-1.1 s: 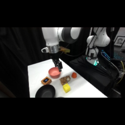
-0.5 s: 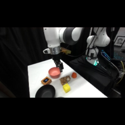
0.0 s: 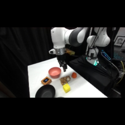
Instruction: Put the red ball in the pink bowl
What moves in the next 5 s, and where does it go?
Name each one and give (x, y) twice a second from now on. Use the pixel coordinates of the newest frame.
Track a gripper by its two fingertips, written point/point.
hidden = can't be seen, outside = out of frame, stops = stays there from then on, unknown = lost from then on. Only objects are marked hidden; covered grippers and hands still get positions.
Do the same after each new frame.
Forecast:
red ball: (74, 75) (74, 75) (74, 75) (74, 75) (74, 75) (74, 76) (74, 76) (75, 76) (74, 74) (73, 71) (71, 68)
gripper: (61, 67)/(65, 71) (65, 66)/(69, 71) (68, 67)/(72, 72) (71, 68)/(74, 73) (71, 71)/(75, 75) (72, 72)/(76, 77) (74, 74)/(76, 77) (75, 76)/(75, 76) (74, 74)/(74, 75) (73, 71)/(73, 72) (71, 68)/(71, 68)

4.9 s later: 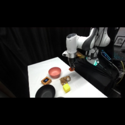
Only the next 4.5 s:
red ball: (72, 69) (68, 66) (63, 64) (57, 64) (55, 66) (54, 68) (54, 70) (54, 73) stops
gripper: (72, 69)/(72, 69) (69, 66)/(69, 67) (63, 64)/(63, 64) (56, 64)/(56, 64) (54, 66)/(53, 66) (55, 68)/(55, 68) (55, 69)/(55, 70) (54, 68)/(54, 71) (54, 65)/(53, 69) (53, 60)/(53, 64)

